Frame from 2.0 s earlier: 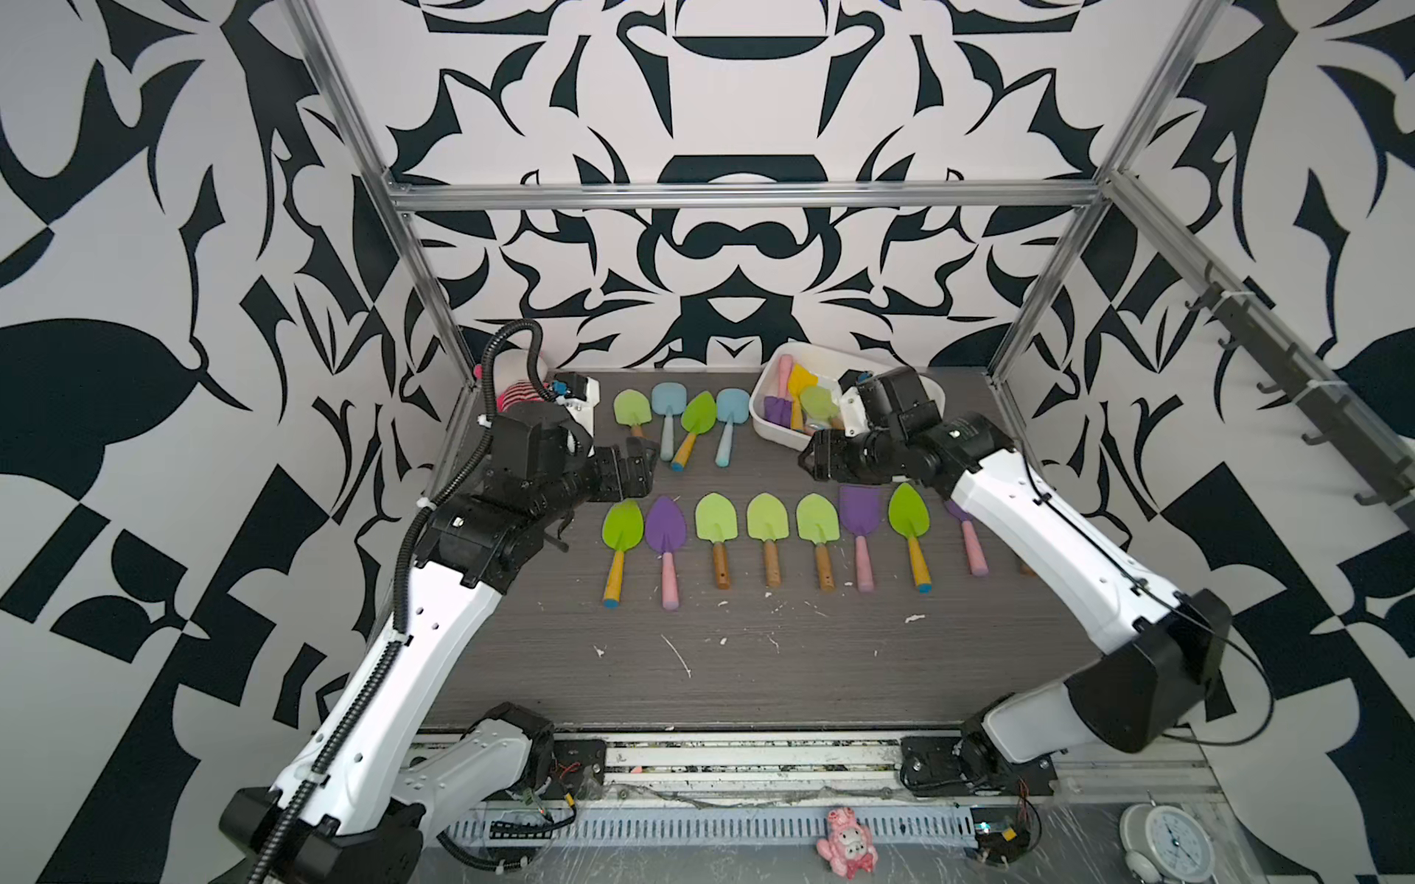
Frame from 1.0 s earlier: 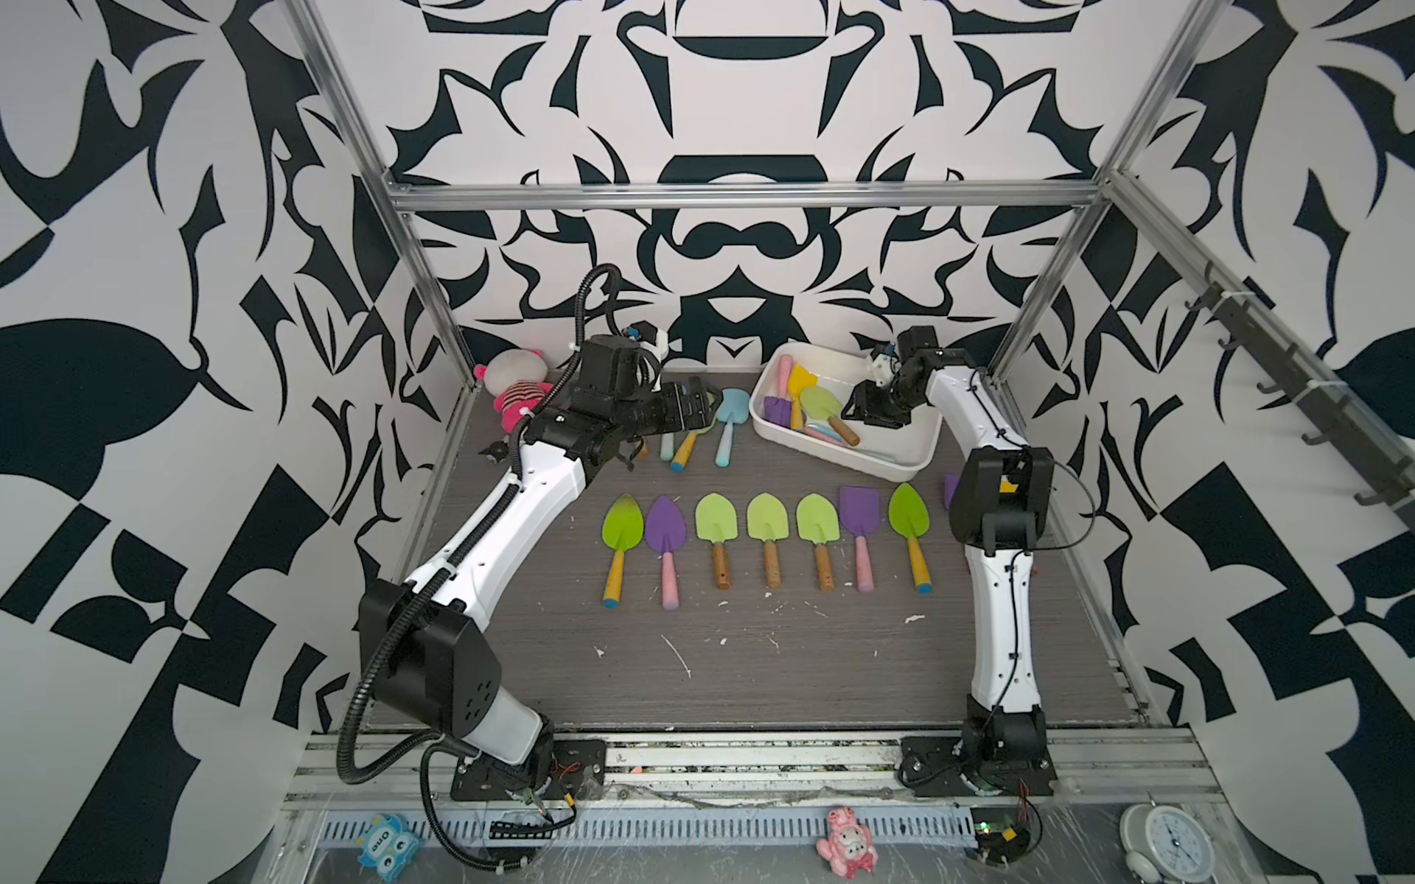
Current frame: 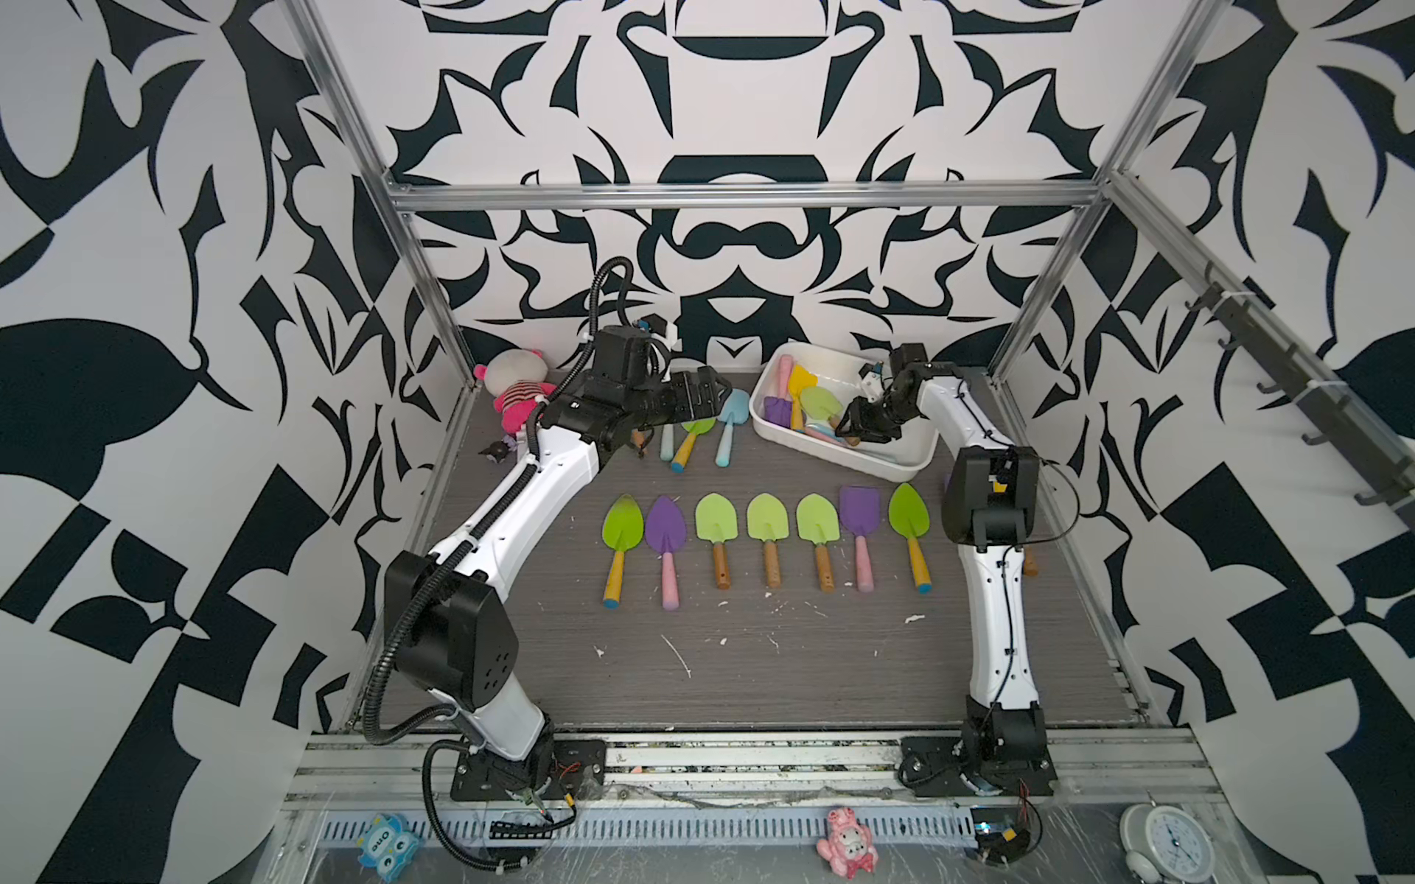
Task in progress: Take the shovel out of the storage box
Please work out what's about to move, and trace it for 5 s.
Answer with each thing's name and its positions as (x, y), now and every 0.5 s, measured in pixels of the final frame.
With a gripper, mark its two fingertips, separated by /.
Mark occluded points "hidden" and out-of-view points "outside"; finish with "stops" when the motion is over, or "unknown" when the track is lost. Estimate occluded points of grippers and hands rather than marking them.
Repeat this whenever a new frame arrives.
light green shovel with wooden handle: (829, 413) (838, 411) (853, 397) (849, 374) (808, 373) (778, 383) (772, 395) (763, 409) (697, 438) (632, 467) (582, 494)
robot's left gripper: (682, 397)/(730, 388) (687, 396)/(733, 387) (705, 380)/(747, 364) (722, 365)/(760, 344) (740, 367)/(773, 347) (737, 369)/(753, 359) (748, 367)/(750, 366) (745, 378)/(746, 378) (701, 392)/(701, 392) (631, 423)/(632, 423) (572, 474)/(573, 474)
robot's right gripper: (837, 433)/(851, 437) (840, 435)/(848, 437) (852, 420)/(860, 421) (855, 405)/(865, 405) (798, 404)/(808, 404) (770, 419)/(780, 420) (766, 428)/(775, 429) (764, 440)/(773, 441) (768, 411)/(801, 411) (785, 399)/(818, 397) (788, 396)/(818, 398)

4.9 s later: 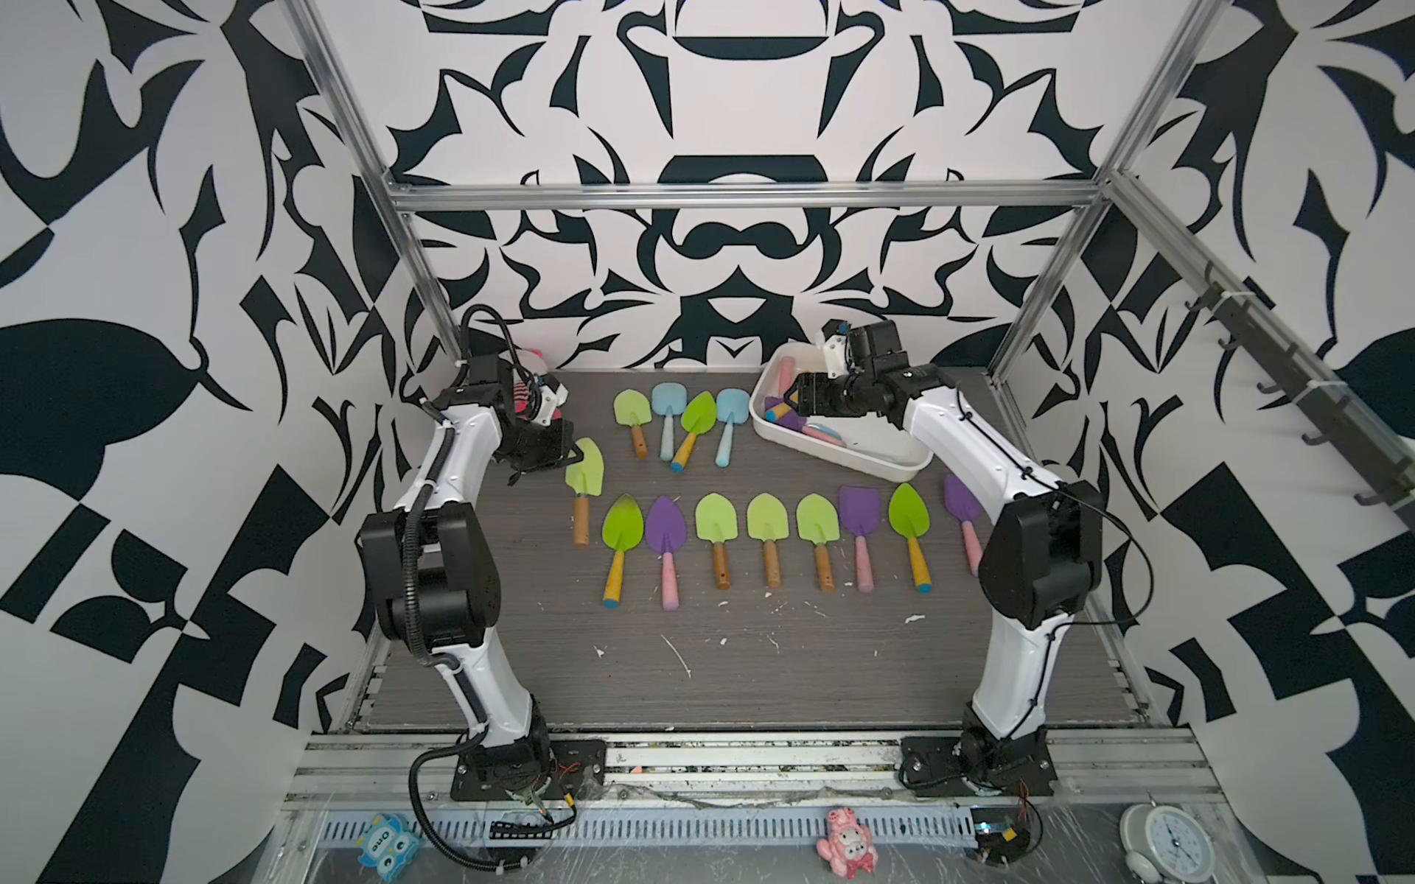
light green shovel with wooden handle: (584, 488) (577, 509) (569, 529) (564, 546) stops
light blue shovel: (809, 422) (809, 422) (809, 422) (809, 422) (809, 422) (809, 422) (820, 427) (848, 440) stops
robot's left gripper: (582, 459)/(582, 459) (568, 503)/(568, 503) (566, 513)/(567, 513) (567, 517)/(567, 517) (560, 523)/(569, 523) (541, 525)/(569, 522) (524, 430)/(570, 426) (601, 399)/(647, 403) (636, 397)/(679, 404) (643, 393)/(686, 400) (656, 398)/(698, 405)
robot's right gripper: (788, 397)/(819, 398) (796, 397)/(823, 401) (808, 407)/(833, 414) (811, 409)/(835, 417) (823, 415)/(846, 423) (830, 426)/(854, 429) (832, 425)/(856, 423) (831, 446)/(854, 442) (843, 446)/(867, 437) (843, 443)/(867, 436) (863, 419)/(893, 411)

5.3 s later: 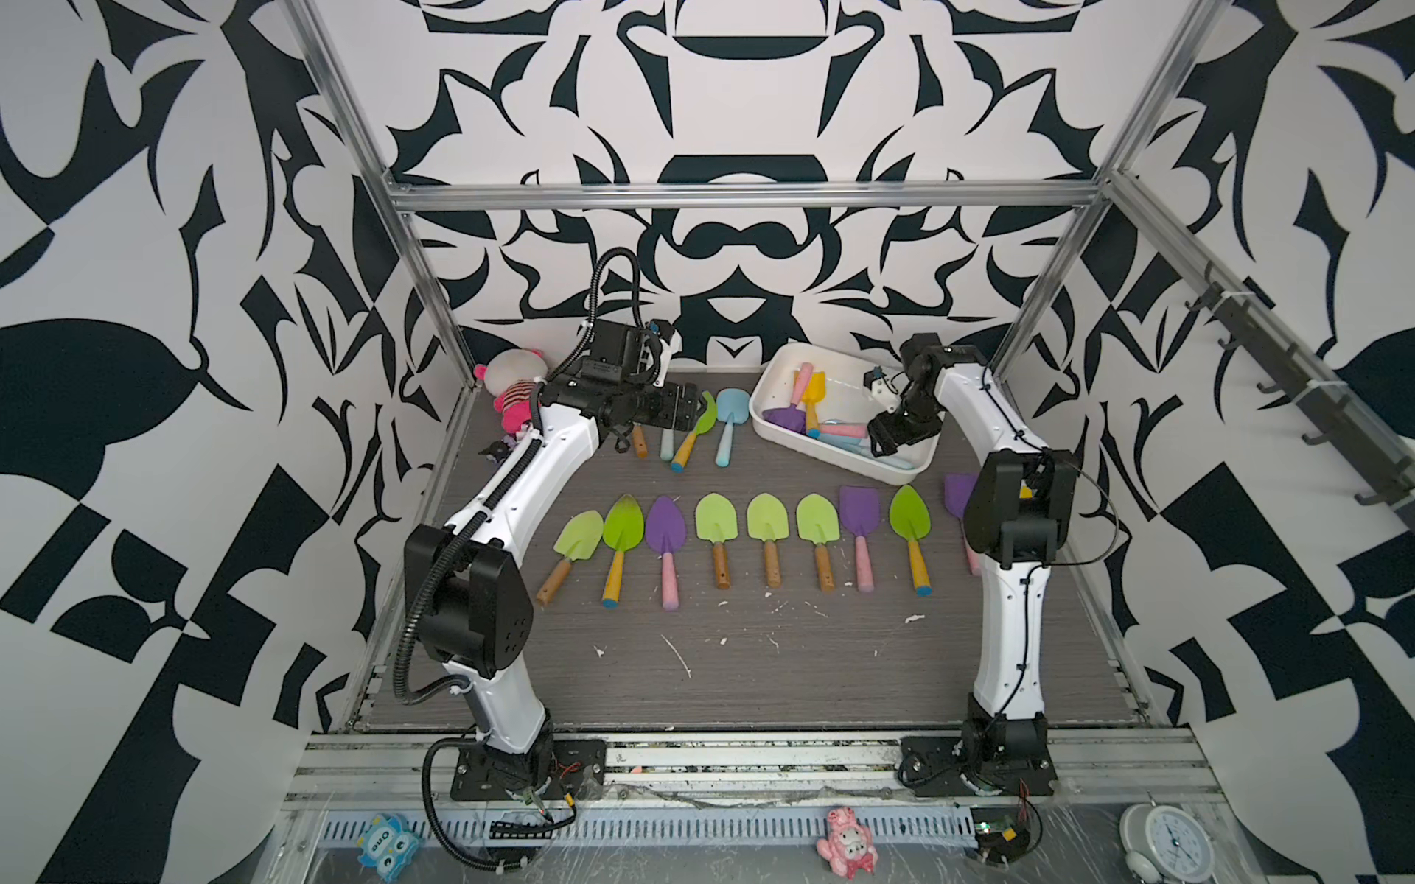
light blue shovel: (847, 442) (859, 439) (871, 437) (880, 422) (881, 394) (845, 391) (810, 390) (804, 399) (794, 417) (773, 423) (691, 440)
robot's left gripper: (662, 399)/(704, 407) (665, 404)/(706, 412) (668, 400)/(709, 408) (684, 397)/(724, 403) (737, 373)/(773, 367) (755, 374)/(786, 360) (758, 374)/(787, 361) (762, 382)/(781, 373) (772, 385)/(774, 384) (756, 389)/(758, 388) (678, 392)/(680, 391)
robot's right gripper: (874, 452)/(901, 440) (884, 471)/(908, 457) (884, 458)/(893, 454) (883, 454)/(891, 451) (884, 421)/(893, 417) (846, 407)/(855, 401) (821, 421)/(830, 415) (807, 432)/(816, 427) (805, 442)/(813, 437) (799, 428)/(825, 412) (838, 402)/(872, 387)

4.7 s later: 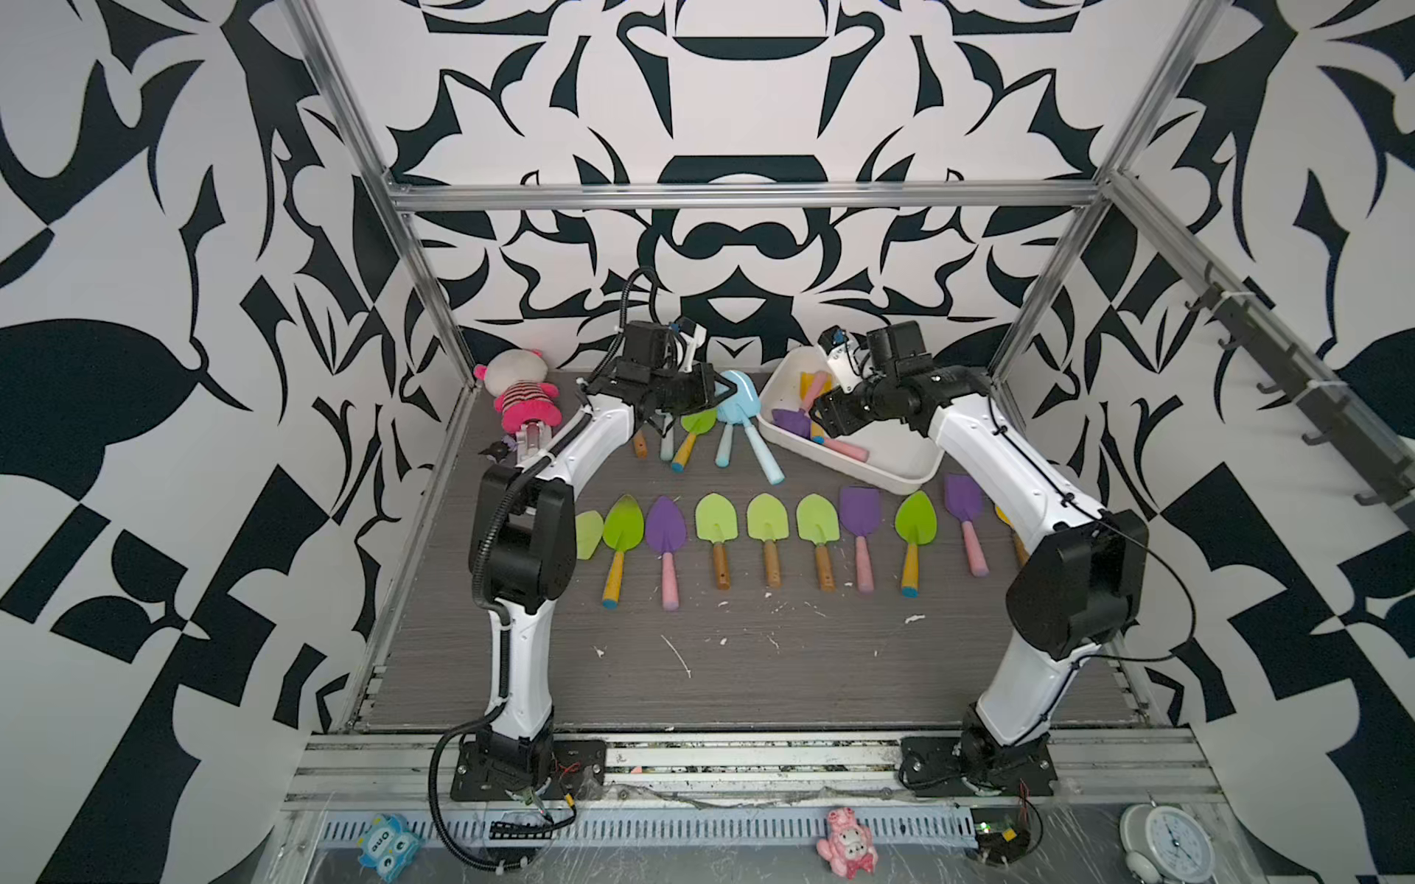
light blue shovel: (750, 427) (652, 449) (584, 484) (504, 541) (510, 539) (519, 541) stops
yellow shovel with blue-tipped handle: (816, 402) (816, 402) (816, 402) (816, 402) (816, 402) (816, 402) (816, 402) (816, 402) (816, 402) (831, 397) (853, 396)
robot's left gripper: (732, 389)/(735, 388) (641, 413)/(643, 412) (578, 446)/(581, 446) (505, 499)/(508, 500) (511, 500)/(514, 501) (529, 502)/(532, 503) (527, 504)/(538, 506) (496, 491)/(537, 495) (475, 408)/(528, 407) (558, 380)/(607, 383) (651, 384)/(693, 388)
robot's right gripper: (812, 413)/(843, 396) (845, 398)/(879, 385) (837, 405)/(868, 393) (836, 403)/(865, 390) (835, 408)/(862, 395) (834, 410)/(861, 397) (834, 410)/(861, 397) (855, 424)/(882, 415) (849, 451)/(872, 445) (853, 456)/(860, 454) (861, 440)/(869, 437)

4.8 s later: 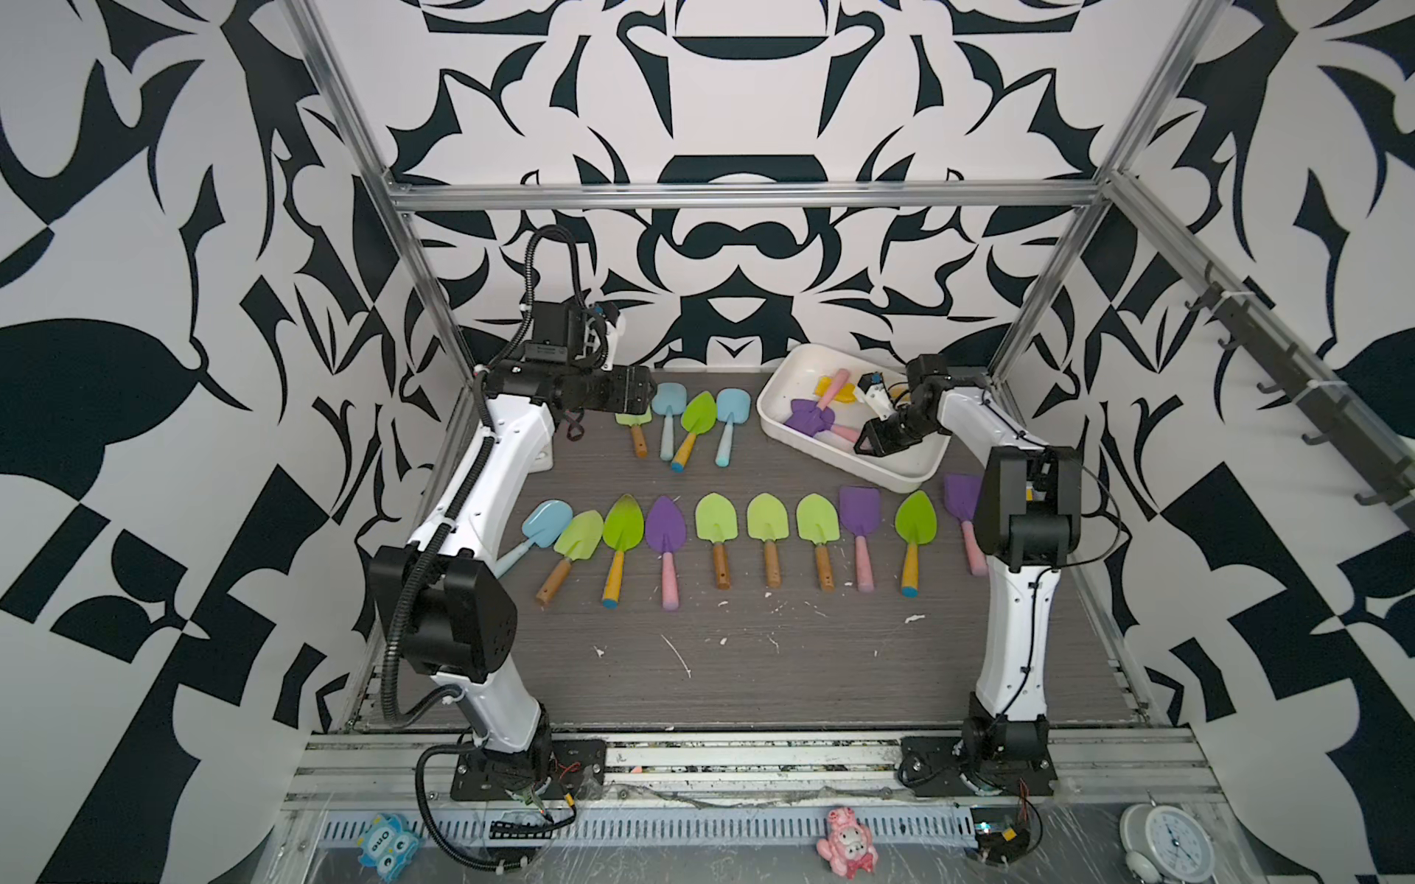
pointed purple shovel with pink handle: (836, 427) (841, 409) (847, 391) (849, 377) (836, 387) (822, 397) (711, 440) (566, 496) (484, 533) (473, 543) (473, 546)
robot's left gripper: (608, 385)/(653, 390) (695, 370)/(734, 363) (778, 365)/(809, 341) (797, 374)/(823, 344) (796, 381)/(812, 362) (795, 364)/(796, 364) (737, 379)/(737, 378) (565, 433)/(565, 433) (480, 508)/(481, 508) (487, 516)/(490, 516) (475, 507)/(504, 514)
robot's right gripper: (856, 450)/(864, 447) (870, 432)/(879, 429) (899, 429)/(911, 428) (860, 406)/(872, 404) (846, 409)/(857, 408) (834, 425)/(845, 425) (811, 401)/(842, 397) (835, 389)/(867, 383) (855, 371)/(885, 369) (862, 385)/(892, 379) (860, 405)/(886, 399)

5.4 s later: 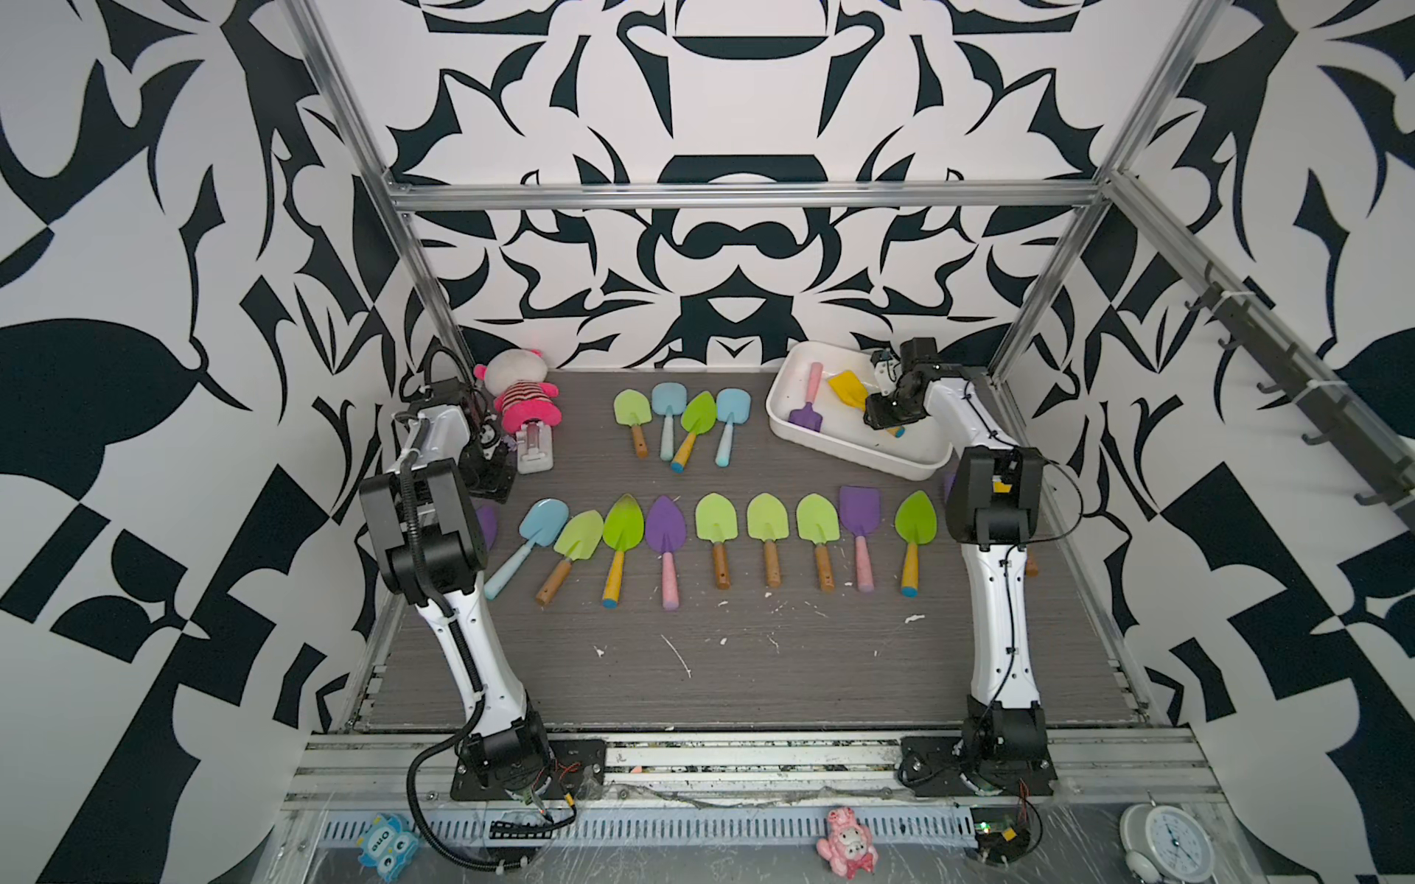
yellow shovel with blue-tipped handle: (864, 400) (886, 387) (909, 395) (940, 513) (955, 570) (956, 598) (945, 614) stops
robot's left gripper: (459, 495)/(503, 503) (439, 445)/(495, 448) (491, 356)/(554, 359) (616, 363)/(668, 374) (650, 364)/(699, 376) (669, 366)/(715, 376) (672, 375)/(717, 383) (672, 375)/(718, 383) (670, 365)/(716, 374) (661, 383)/(709, 388) (658, 394)/(705, 398)
robot's right gripper: (863, 421)/(881, 417) (871, 430)/(880, 428) (910, 415)/(921, 414) (939, 550)/(953, 552) (948, 608)/(962, 613) (941, 630)/(955, 634) (941, 637)/(964, 642) (922, 491)/(954, 501) (839, 386)/(862, 396) (796, 396)/(816, 404) (808, 399)/(815, 401)

